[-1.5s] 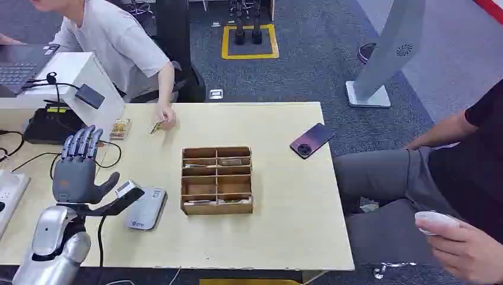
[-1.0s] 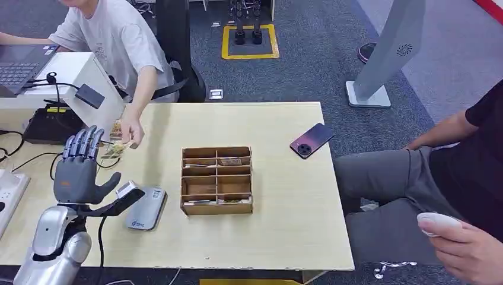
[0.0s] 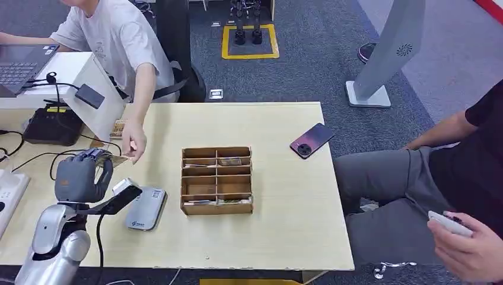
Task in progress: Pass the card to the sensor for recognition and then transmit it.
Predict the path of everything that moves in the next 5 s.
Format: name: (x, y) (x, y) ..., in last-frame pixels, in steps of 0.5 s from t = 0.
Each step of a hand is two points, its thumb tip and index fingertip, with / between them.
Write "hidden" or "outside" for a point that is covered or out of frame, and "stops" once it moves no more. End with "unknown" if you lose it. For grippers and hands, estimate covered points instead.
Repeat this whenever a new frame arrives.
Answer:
yellow patterned card: (112, 160) (121, 165) (130, 171) (133, 186) (134, 192) (134, 197) (134, 203) (116, 178) (94, 145) (71, 112) (76, 106)
robot hand: (108, 159)/(108, 154) (114, 163)/(112, 157) (119, 168)/(115, 161) (126, 183)/(120, 177) (128, 189)/(123, 183) (129, 195)/(124, 189) (130, 200)/(126, 194) (112, 177)/(106, 170) (90, 145)/(81, 139) (67, 114)/(57, 107) (77, 110)/(66, 102)
human hand on the left: (127, 154)/(134, 161) (137, 150)/(143, 158) (148, 146)/(153, 155) (149, 146)/(153, 155) (142, 154)/(149, 164) (143, 157)/(150, 167) (144, 161)/(151, 171) (130, 150)/(139, 161) (113, 134)/(124, 147) (95, 118)/(108, 133) (94, 102)/(93, 115)
human hand on the right: (446, 213)/(428, 224) (430, 228)/(413, 240) (414, 243)/(398, 256) (409, 250)/(395, 263) (398, 264)/(387, 277) (401, 261)/(389, 274) (405, 259)/(390, 271) (406, 241)/(388, 253) (407, 220)/(385, 231) (407, 198)/(383, 208) (406, 192)/(380, 201)

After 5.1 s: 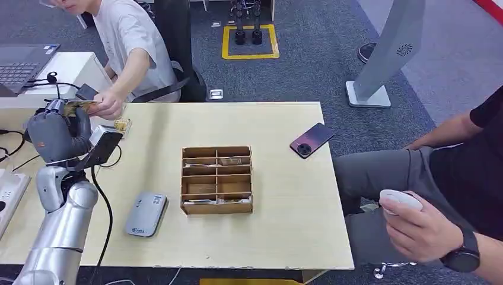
yellow patterned card: (79, 106) (100, 109) (117, 114) (119, 128) stops
robot hand: (80, 110)/(69, 102) (97, 116)/(90, 101) (124, 134)/(122, 109) (191, 202)/(198, 156) (202, 199)/(204, 153) (200, 196)/(199, 148) (200, 192)/(197, 144) (201, 188)/(196, 140) (204, 185)/(198, 137) (202, 182)/(195, 134) (196, 180)/(190, 134)
human hand on the left: (94, 99)/(90, 111) (108, 104)/(105, 113) (119, 109)/(119, 116) (119, 118)/(123, 124) (118, 118)/(120, 125) (119, 116)/(117, 124) (119, 116)/(119, 124) (119, 117)/(121, 124) (119, 117)/(121, 124) (118, 117)/(121, 125) (118, 119)/(123, 128)
human hand on the right: (406, 192)/(380, 201) (452, 172)/(426, 178) (485, 157)/(459, 160) (464, 161)/(439, 164) (442, 165)/(416, 168) (424, 174)/(398, 178) (422, 168)/(395, 171) (419, 162)/(392, 164) (411, 163)/(384, 165) (401, 166)/(375, 171) (399, 166)/(375, 171)

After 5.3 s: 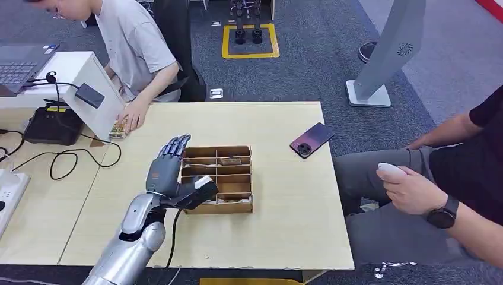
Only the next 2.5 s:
yellow patterned card: (199, 166) (196, 164) (170, 127) (144, 91) (127, 74) (115, 65)
robot hand: (195, 179)/(189, 135) (190, 166)/(190, 157) (162, 128)/(161, 119) (133, 90)/(132, 81) (119, 76)/(116, 65) (112, 69)/(105, 57)
human hand on the left: (117, 120)/(124, 131) (118, 121)/(126, 133) (121, 122)/(128, 132) (125, 122)/(131, 130) (123, 94)/(124, 101) (120, 66)/(117, 72)
human hand on the right: (399, 167)/(377, 172) (398, 169)/(377, 175) (433, 151)/(409, 158) (468, 132)/(440, 141) (436, 138)/(407, 150) (396, 148)/(367, 161)

